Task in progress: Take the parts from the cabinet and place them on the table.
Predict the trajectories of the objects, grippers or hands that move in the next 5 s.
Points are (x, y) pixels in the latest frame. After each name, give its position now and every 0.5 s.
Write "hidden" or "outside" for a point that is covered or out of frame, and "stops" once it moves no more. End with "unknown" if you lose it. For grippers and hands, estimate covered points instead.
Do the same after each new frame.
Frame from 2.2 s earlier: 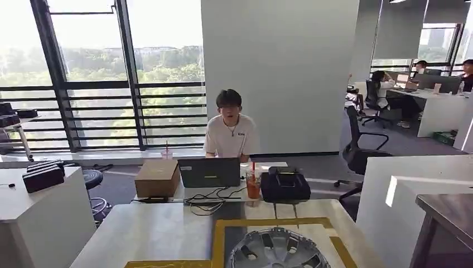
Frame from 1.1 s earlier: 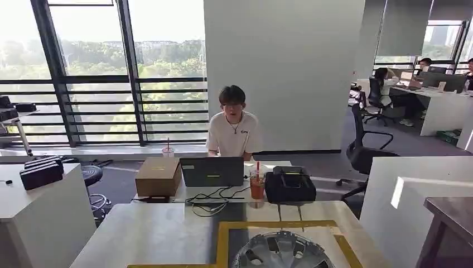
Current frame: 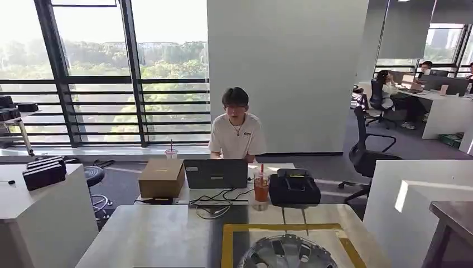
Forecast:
white curved plastic cover: hidden (177, 267) (183, 266) (190, 265) (197, 264) (198, 258) (197, 249) (205, 234) (214, 219) (219, 205) (219, 194)

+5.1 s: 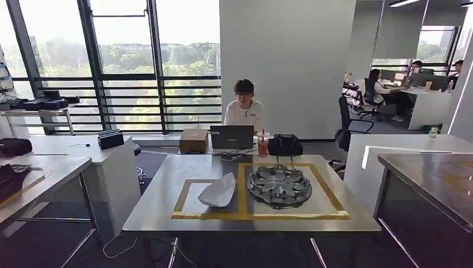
white curved plastic cover: (219, 192) (216, 185) (214, 176) (213, 167) (213, 159) (215, 156) (217, 152) stops

